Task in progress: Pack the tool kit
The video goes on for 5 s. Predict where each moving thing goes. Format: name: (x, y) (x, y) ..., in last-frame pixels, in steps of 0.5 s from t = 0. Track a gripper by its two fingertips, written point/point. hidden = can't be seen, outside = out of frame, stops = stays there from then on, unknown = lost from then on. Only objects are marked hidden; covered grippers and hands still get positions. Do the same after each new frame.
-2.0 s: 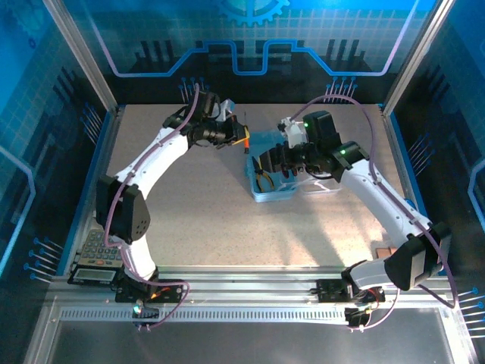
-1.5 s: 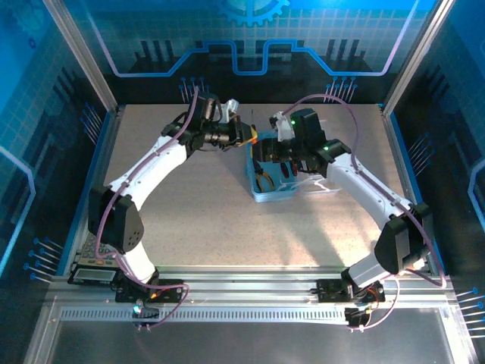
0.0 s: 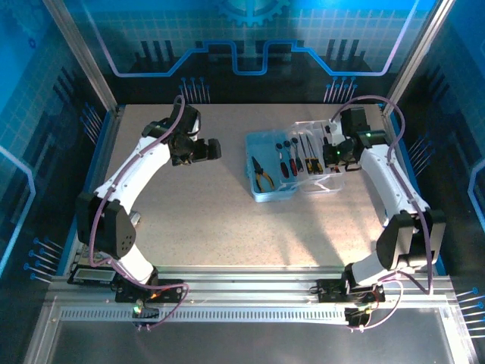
red and black screwdriver: (334, 155) (332, 156) (331, 156) (332, 157) (332, 157) (332, 157) (332, 157) (332, 157) (332, 157) (328, 155) (317, 152)
robot's left gripper: (189, 159)/(215, 155) (189, 161)/(215, 157) (190, 161)/(216, 157) (192, 160)/(218, 156) (204, 166)/(229, 163) (211, 167)/(235, 163) (214, 165)/(238, 161) (215, 165)/(239, 161) (216, 165)/(239, 162) (216, 171)/(239, 168) (218, 171)/(240, 167)
robot's right gripper: (328, 159)/(329, 159) (327, 165)/(329, 164) (326, 166)/(331, 165) (321, 164)/(342, 162) (322, 181)/(349, 189) (334, 197)/(351, 208) (339, 190)/(351, 199) (339, 186)/(348, 194) (338, 186)/(340, 188) (339, 184)/(339, 185) (340, 172)/(340, 173)

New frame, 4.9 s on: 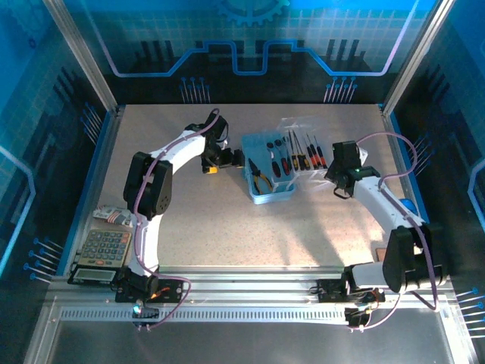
red and black screwdriver: (320, 152) (307, 152) (285, 154) hidden hidden hidden hidden (255, 176) (260, 184) stops
blue toolbox with clear lid: (288, 160) (283, 158) (275, 159) (271, 166) (271, 167) (264, 171) (257, 176) (249, 180) (253, 187) stops
robot's left gripper: (218, 171)/(240, 167) (218, 171)/(240, 167) (218, 171)/(241, 167) (219, 174)/(241, 169) (209, 178)/(232, 173) (204, 186)/(226, 183) (212, 191)/(233, 198) (217, 196)/(238, 209) (220, 200)/(242, 214) (215, 202)/(239, 213) (213, 200)/(236, 209)
robot's right gripper: (340, 174)/(341, 174) (332, 166)/(332, 166) (305, 164)/(306, 164) (279, 167)/(279, 167) (271, 151)/(299, 150) (269, 151)/(293, 149) (265, 156)/(286, 150) (245, 172)/(262, 159) (248, 179)/(265, 165) (254, 182)/(271, 168) (255, 183)/(272, 169)

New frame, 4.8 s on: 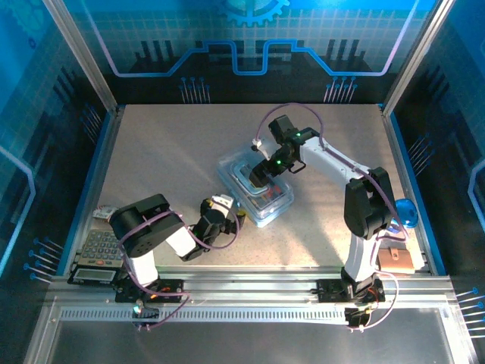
robot's left gripper: (216, 201)/(239, 211) (213, 199)/(236, 208) (210, 198)/(233, 208) (207, 193)/(232, 203) (214, 201)/(236, 212) (216, 197)/(238, 208) (211, 198)/(234, 208) (206, 193)/(230, 202) (204, 191)/(229, 200) (201, 196)/(225, 197) (214, 204)/(231, 197)

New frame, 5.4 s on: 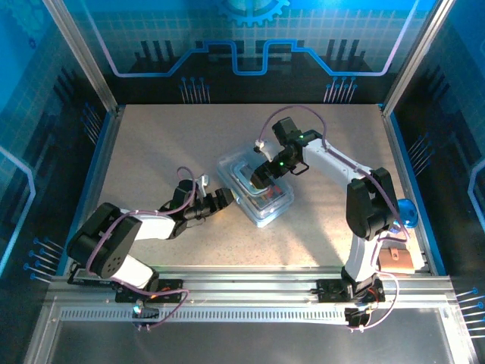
robot's left gripper: (222, 202)/(234, 195) (226, 199)/(235, 193) (229, 194)/(236, 189) (230, 194)/(237, 190) (228, 197)/(236, 192) (230, 194)/(237, 189) (232, 193)/(239, 189) (229, 195)/(237, 191) stops

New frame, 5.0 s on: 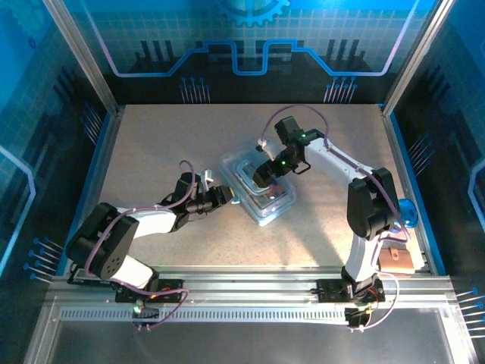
robot's left gripper: (228, 196)/(233, 193) (228, 196)/(233, 193) (228, 193)/(235, 189) (228, 192)/(235, 188) (229, 191)/(235, 187) (229, 191)/(235, 187) (230, 188)/(235, 185) (230, 189)/(236, 186) (231, 190)/(236, 187) (232, 191)/(237, 187) (235, 188)/(240, 185)

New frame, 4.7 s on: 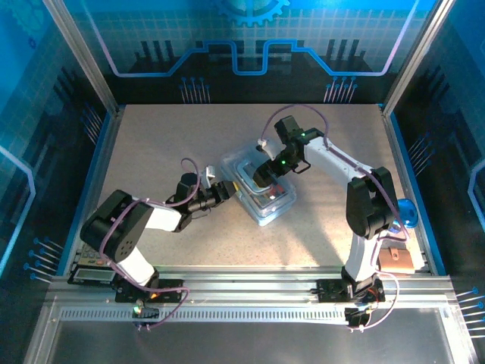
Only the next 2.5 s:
red and black screwdriver: (265, 184) (276, 176) (289, 163) stops
blue toolbox with clear lid: (258, 185) (266, 178) (281, 164) stops
robot's left gripper: (233, 191)/(238, 187) (241, 181)/(245, 178) (254, 159)/(260, 155) (236, 139)/(248, 134) (163, 152)/(191, 152) (143, 186)/(170, 180)
robot's right gripper: (258, 184)/(274, 171) (263, 179)/(282, 168) (276, 163)/(298, 159) (278, 158)/(300, 151) (306, 177)/(332, 165) (312, 184)/(338, 179)

